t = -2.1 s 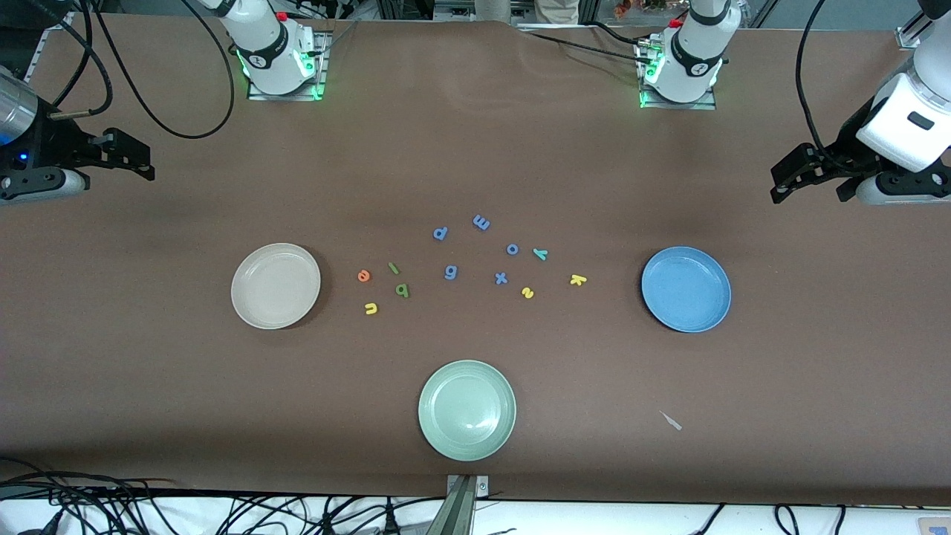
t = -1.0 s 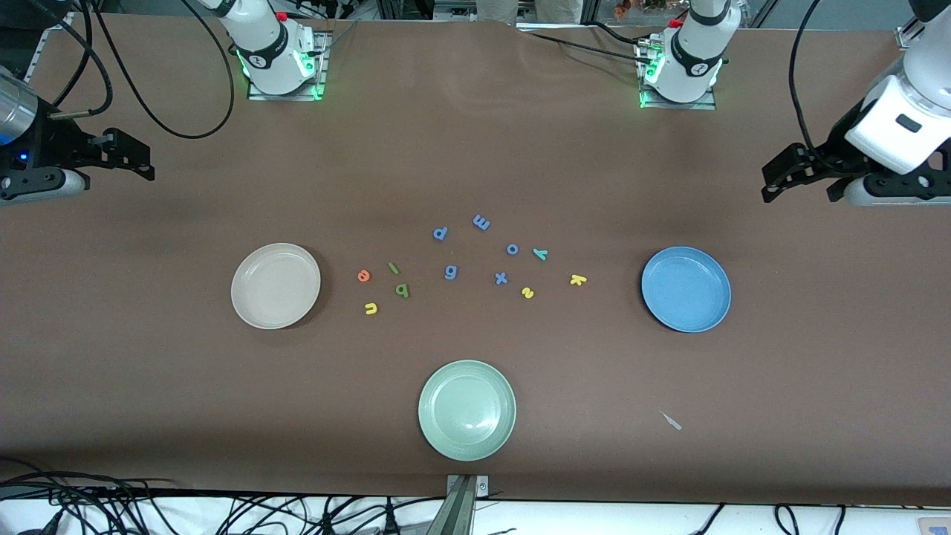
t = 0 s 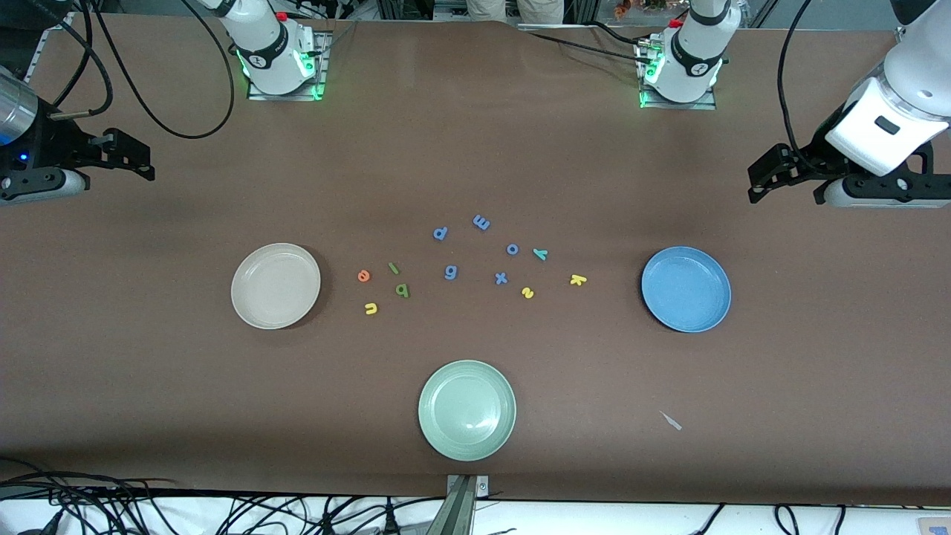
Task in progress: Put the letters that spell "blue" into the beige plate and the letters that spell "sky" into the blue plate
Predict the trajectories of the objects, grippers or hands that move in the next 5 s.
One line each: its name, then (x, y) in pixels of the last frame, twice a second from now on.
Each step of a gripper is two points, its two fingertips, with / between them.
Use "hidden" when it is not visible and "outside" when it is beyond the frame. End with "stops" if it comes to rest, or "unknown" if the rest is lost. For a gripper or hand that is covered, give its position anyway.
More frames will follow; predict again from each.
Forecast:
robot's left gripper: (752, 197)/(812, 198) (732, 187)/(793, 191) (732, 184)/(792, 188) (734, 184)/(794, 188) (734, 204)/(794, 207) (756, 203)/(818, 205) (764, 196)/(824, 201) stops

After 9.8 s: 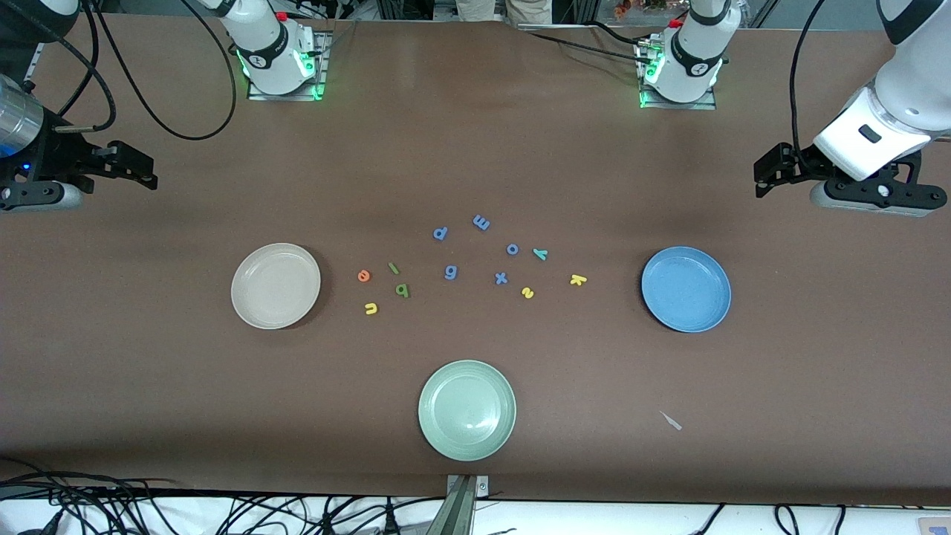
robot's left gripper: (760, 192)/(820, 198) (759, 191)/(819, 197) (759, 190)/(820, 197) (759, 190)/(820, 197) (759, 190)/(820, 197) (760, 190)/(820, 197) (736, 200)/(793, 208) (659, 234)/(708, 247) (594, 262)/(639, 262) (578, 285)/(616, 267) (579, 301)/(598, 266)
robot's right gripper: (95, 188)/(153, 184) (95, 189)/(153, 186) (105, 199)/(161, 196) (136, 205)/(191, 199) (182, 223)/(235, 217) (246, 259)/(295, 256) (294, 269)/(338, 270) (328, 266)/(366, 269) (337, 273)/(374, 276) (346, 275)/(379, 278) (358, 279)/(369, 281)

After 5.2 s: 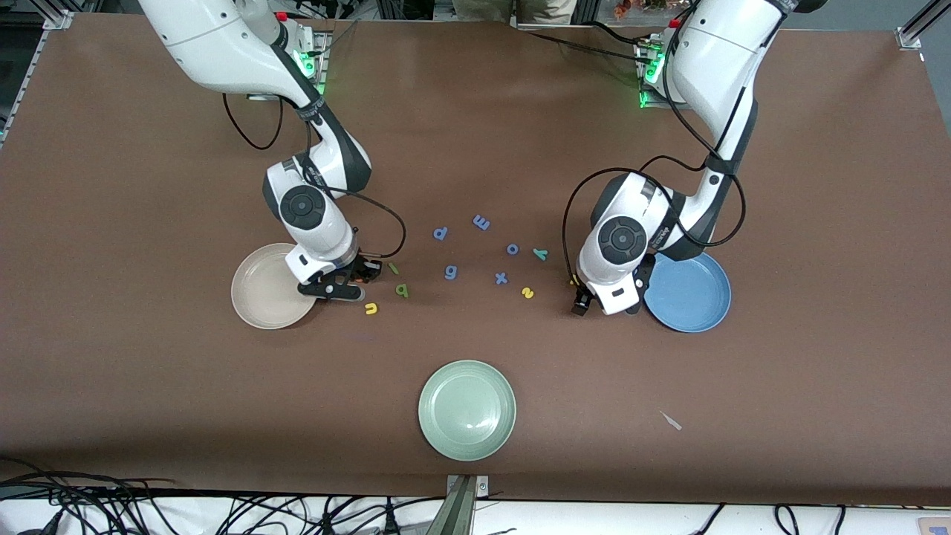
orange letter e: (364, 275) (325, 281) (286, 287) stops
yellow letter k: (578, 279) (578, 279) (578, 279) (582, 284) (584, 287) hidden hidden (670, 294) stops
robot's left gripper: (578, 302)/(591, 267) (579, 298)/(587, 262) (576, 295)/(581, 271) (577, 289)/(579, 280) (607, 290)/(609, 280) (670, 295)/(674, 286) (639, 301)/(657, 271) (558, 269)/(586, 241) (531, 262)/(552, 238) (533, 259)/(548, 243) (535, 258)/(542, 250)
robot's right gripper: (354, 278)/(365, 280) (280, 286)/(293, 284) (277, 281)/(306, 278) (340, 281)/(371, 280) (350, 299)/(382, 295) (355, 308)/(385, 302) (364, 308)/(380, 305) (366, 309)/(376, 307) (355, 309)/(364, 307) (357, 315)/(381, 310) (367, 314)/(379, 312)

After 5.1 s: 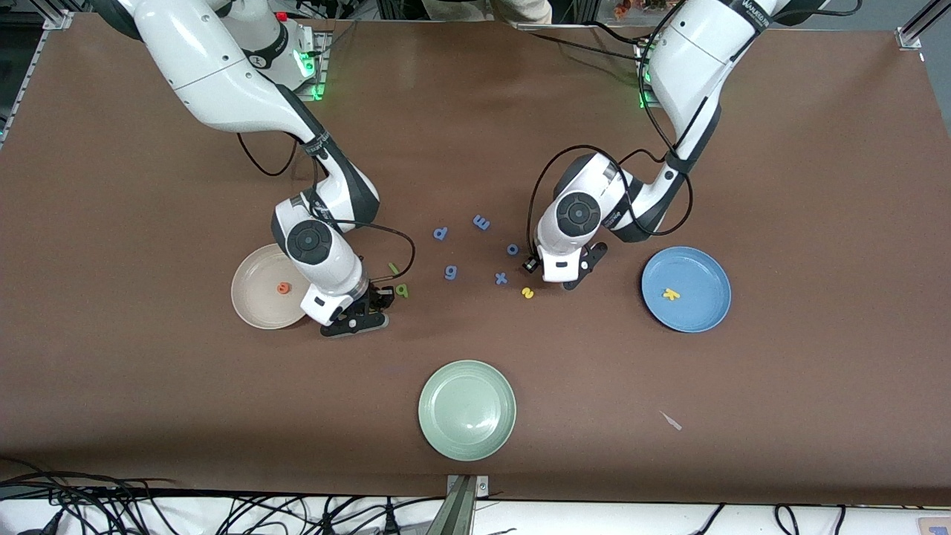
robot's left gripper: (536, 258)/(542, 251) (560, 264)/(567, 257) (660, 284)/(669, 278) (665, 287)/(688, 273) (583, 284)/(623, 270) (545, 292)/(576, 267) (516, 307)/(541, 279) (517, 308)/(539, 285) (517, 301)/(533, 284) (524, 294)/(531, 287) (586, 288)/(594, 282)
robot's right gripper: (368, 314)/(379, 312) (342, 308)/(354, 305) (284, 277)/(297, 273) (286, 280)/(321, 271) (356, 262)/(390, 258) (372, 268)/(406, 260) (380, 272)/(408, 263) (392, 272)/(398, 270) (367, 278)/(370, 276) (295, 279)/(298, 278) (285, 281)/(312, 270)

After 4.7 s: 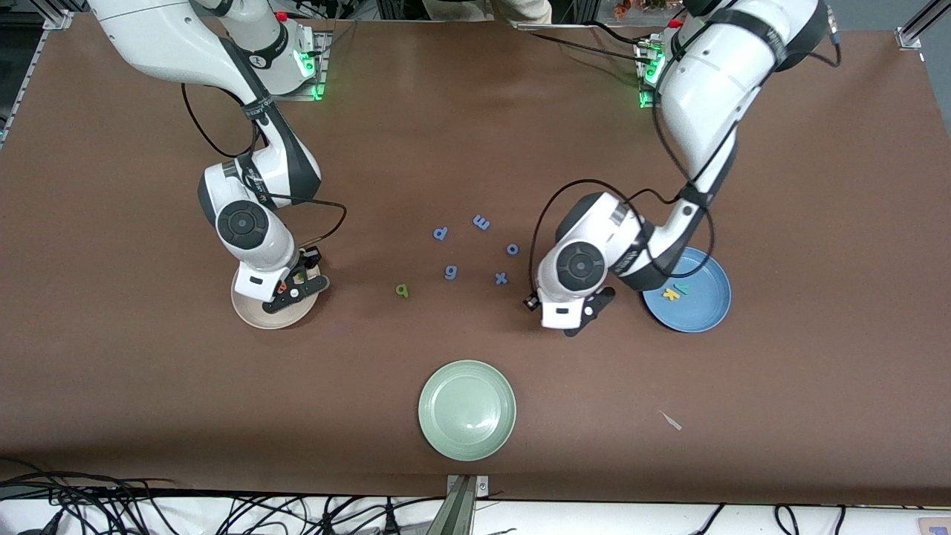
green letter b: (403, 290) (403, 290) hidden hidden hidden hidden hidden (284, 269) stops
robot's left gripper: (540, 290)/(546, 284) (621, 290)/(630, 286) (668, 281)/(677, 279) (663, 271)/(690, 266) (686, 276)/(736, 273) (723, 257)/(780, 264) (772, 206)/(834, 216) (758, 195)/(818, 205) (772, 188)/(831, 196) stops
robot's right gripper: (291, 278)/(300, 274) (304, 282)/(333, 271) (378, 290)/(407, 280) (386, 297)/(413, 289) (392, 296)/(409, 291) (395, 296)/(405, 292) (313, 286)/(325, 281) (259, 276)/(283, 264) (220, 269)/(264, 251) (150, 191)/(208, 175) (85, 162)/(146, 151)

